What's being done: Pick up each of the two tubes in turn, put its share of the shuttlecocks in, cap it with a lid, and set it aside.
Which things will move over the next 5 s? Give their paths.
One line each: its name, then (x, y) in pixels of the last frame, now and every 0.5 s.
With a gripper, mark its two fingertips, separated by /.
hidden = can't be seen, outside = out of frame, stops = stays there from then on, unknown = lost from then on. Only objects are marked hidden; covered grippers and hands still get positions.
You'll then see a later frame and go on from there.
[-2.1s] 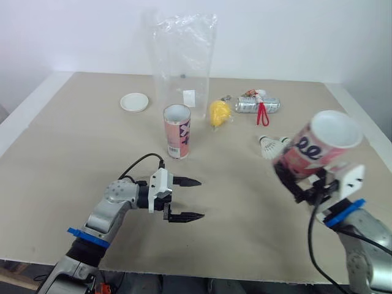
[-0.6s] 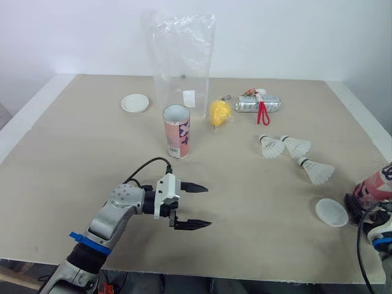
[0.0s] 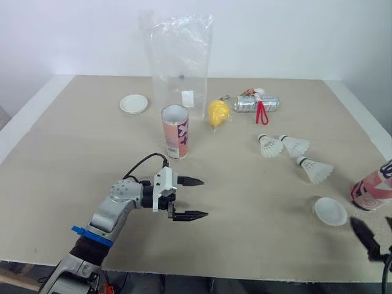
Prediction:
pink shuttlecock tube: (177, 131) (177, 131) (177, 131) (177, 131) (178, 129) (179, 127) (178, 128) (184, 145) (199, 173) (206, 176) (209, 174)
left gripper: (204, 183)/(208, 214) (187, 176)/(197, 202) (175, 164)/(189, 183) (162, 151)/(181, 164) (169, 143)/(187, 154) (173, 138)/(191, 149) (174, 137)/(191, 148) (178, 151)/(189, 167) (192, 176)/(191, 199) (197, 179)/(195, 202) (201, 177)/(199, 200)
right gripper: (351, 217)/(385, 217) (269, 205)/(287, 181) (244, 195)/(258, 171) (219, 185)/(229, 161) (211, 183)/(221, 158) (208, 185)/(219, 159) (209, 182)/(222, 158) (224, 173)/(243, 157) (246, 160)/(271, 154) (255, 147)/(277, 144) (262, 142)/(274, 141)

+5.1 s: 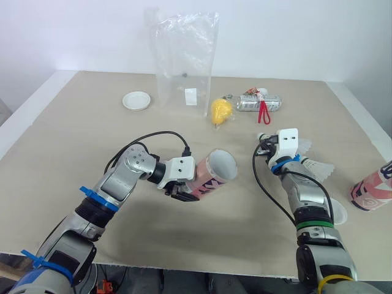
white shuttlecock: (271, 143) (281, 118) (249, 137) (227, 152) (221, 162) (217, 165) stops
white shuttlecock: (316, 170) (316, 170) (316, 170) (316, 170) (316, 170) (316, 170) (316, 170) (316, 168) (319, 151) (303, 133) (253, 143)
right gripper: (263, 142)/(273, 140) (266, 123)/(274, 122) (242, 151)/(247, 142) (237, 154)/(245, 127) (265, 151)/(283, 121) (301, 166)/(331, 163) (298, 170)/(324, 170) (301, 165)/(319, 167) (309, 152)/(316, 152) (294, 141)/(302, 138) (249, 157)/(261, 150)

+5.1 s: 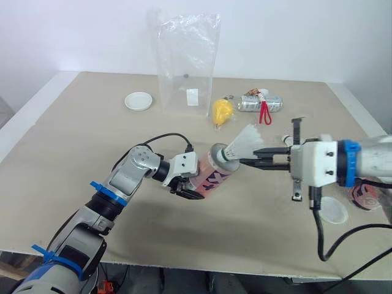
white shuttlecock: (243, 145) (230, 155) (220, 164) (219, 164) (219, 164) (218, 164) (218, 164) (219, 163) stops
white shuttlecock: (296, 146) (296, 146) (296, 146) (296, 146) (296, 146) (294, 142) (289, 123) (268, 114) (242, 143) (235, 150) (228, 158)
right gripper: (239, 160)/(252, 152) (255, 137)/(273, 119) (277, 123)/(301, 108) (283, 147)/(308, 143) (275, 145)/(300, 140) (280, 142)/(295, 139) (279, 127)/(287, 125) (260, 127)/(272, 121) (239, 155)/(255, 146) (233, 156)/(243, 149) (228, 156)/(231, 151)

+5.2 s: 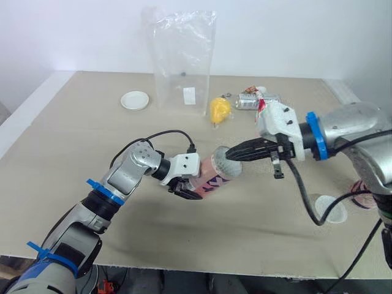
pink shuttlecock tube: (215, 171) (216, 172) (214, 171) (214, 172) (212, 169) (209, 165) (214, 175) (218, 176) stops
white shuttlecock: (217, 170) (214, 175) (209, 177) (209, 177) (208, 176) (207, 172) (213, 181) (216, 183) stops
white shuttlecock: (221, 165) (217, 170) (213, 173) (213, 173) (211, 171) (209, 166) (214, 176) (217, 178) stops
white shuttlecock: (225, 161) (221, 166) (216, 168) (217, 169) (215, 165) (211, 159) (216, 170) (219, 171) stops
left gripper: (205, 175)/(203, 198) (206, 175)/(204, 198) (205, 175)/(203, 198) (205, 176)/(203, 199) (206, 174)/(206, 197) (208, 170)/(211, 193) (214, 176)/(220, 200) (216, 176)/(222, 201) stops
right gripper: (225, 156)/(226, 153) (212, 170)/(211, 167) (205, 177)/(204, 174) (213, 170)/(211, 167) (229, 158)/(228, 154) (252, 142)/(252, 138) (276, 164)/(278, 161) (296, 185)/(298, 183) (309, 210)/(326, 201) (310, 213)/(331, 202) (311, 212)/(324, 205)

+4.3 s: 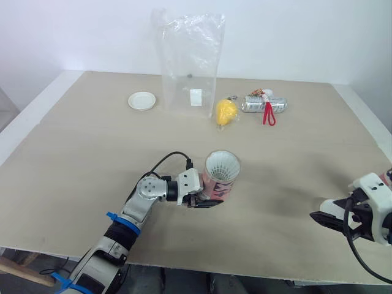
white shuttlecock: (222, 171) (222, 171) (222, 171) (223, 170) (227, 168) stops
translucent white round lid: (335, 213) (330, 209) (325, 205) (304, 182) (249, 159) (238, 155) (236, 159) (234, 159) stops
right gripper: (309, 214)/(333, 202) (311, 213)/(327, 204) (312, 211)/(320, 206) (299, 192)/(302, 188) (257, 176)/(256, 171) (248, 171)/(246, 166) (247, 175)/(245, 170) (246, 176)/(244, 171) (244, 175)/(242, 171) (235, 163)/(234, 159) (225, 153)/(225, 149)

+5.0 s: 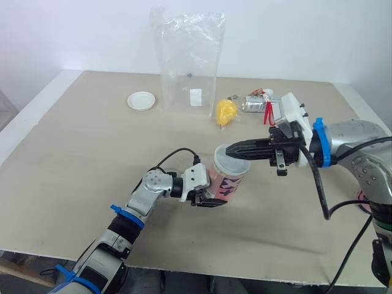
pink shuttlecock tube: (227, 175) (225, 175) (224, 175) (224, 175) (224, 176) (223, 176) (221, 176) (219, 175) (213, 178) (206, 179) (200, 177)
white shuttlecock: (224, 181) (222, 181) (221, 181) (221, 182) (221, 182) (220, 182) (218, 183) (216, 182) (212, 185) (205, 185) (200, 183)
white shuttlecock: (227, 176) (225, 176) (223, 176) (223, 176) (224, 176) (222, 177) (221, 177) (218, 176) (213, 179) (206, 180) (200, 178)
white shuttlecock: (230, 170) (227, 170) (225, 170) (226, 170) (226, 170) (225, 171) (223, 171) (220, 170) (215, 173) (207, 174) (201, 172)
translucent white round lid: (232, 160) (230, 161) (228, 161) (228, 161) (228, 162) (227, 162) (225, 161) (221, 160) (215, 163) (207, 165) (201, 164)
left gripper: (223, 178)/(228, 202) (222, 177)/(226, 201) (221, 177)/(225, 201) (221, 178)/(225, 202) (221, 178)/(225, 203) (219, 178)/(224, 203) (213, 176)/(221, 206) (200, 177)/(203, 204) (187, 177)/(194, 204) (182, 177)/(189, 204) (182, 179)/(188, 208)
right gripper: (225, 153)/(225, 149) (222, 157)/(222, 153) (219, 160)/(218, 157) (216, 160)/(216, 156) (213, 160)/(213, 156) (241, 159)/(242, 156) (236, 198)/(248, 175) (221, 214)/(228, 186) (208, 211)/(216, 183) (197, 209)/(206, 182) (190, 207)/(200, 180)

